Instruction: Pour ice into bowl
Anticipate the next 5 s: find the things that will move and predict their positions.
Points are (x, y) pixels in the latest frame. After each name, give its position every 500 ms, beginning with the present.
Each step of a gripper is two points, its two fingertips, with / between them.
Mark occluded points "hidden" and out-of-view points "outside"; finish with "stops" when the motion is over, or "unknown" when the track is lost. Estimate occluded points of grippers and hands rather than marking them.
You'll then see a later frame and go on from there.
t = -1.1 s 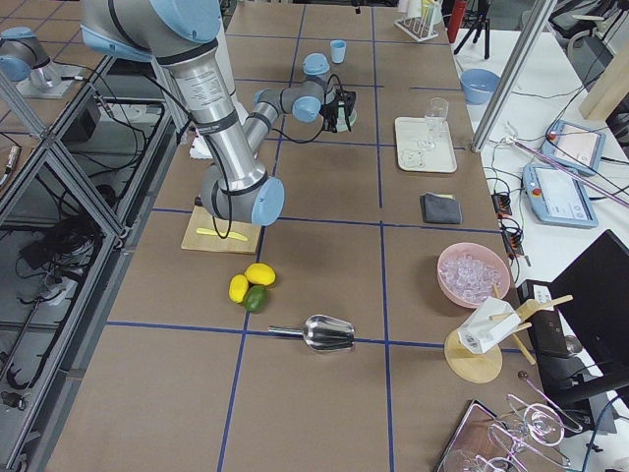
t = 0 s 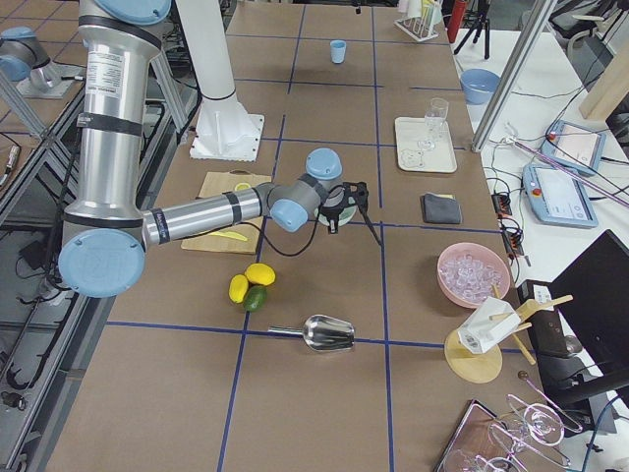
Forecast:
pale green bowl: (337, 210) (331, 234) (328, 239) (326, 241) (324, 242) hidden hidden hidden hidden (324, 242) hidden
robot's left gripper: (362, 6)/(358, 14) (362, 5)/(358, 13) (362, 5)/(358, 13) (363, 5)/(358, 13) (364, 4)/(359, 13) (365, 4)/(360, 12) (361, 5)/(356, 13) (355, 5)/(350, 12) outside/(346, 6) outside outside
robot's right gripper: (336, 218)/(336, 220) (332, 246)/(332, 247) (330, 255)/(330, 257) (328, 255)/(329, 256) (328, 253)/(328, 255) (332, 235)/(334, 258) (344, 245)/(343, 275) (352, 273)/(354, 305) (360, 268)/(363, 300) stops

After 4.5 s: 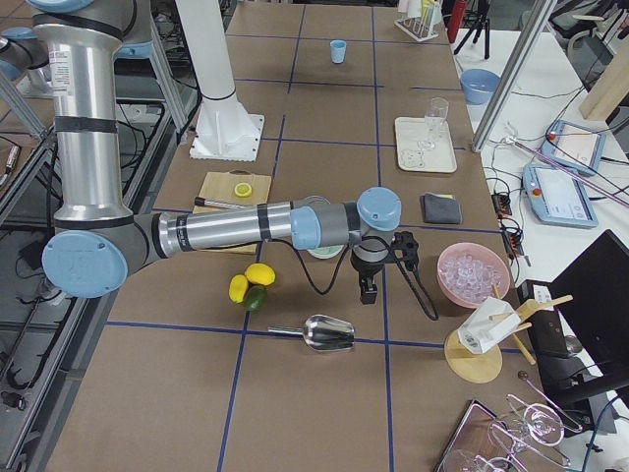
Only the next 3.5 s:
robot's right gripper: (360, 267)/(364, 298) (356, 267)/(361, 299) (349, 271)/(355, 304) (344, 275)/(350, 308) (340, 282)/(345, 315) stops

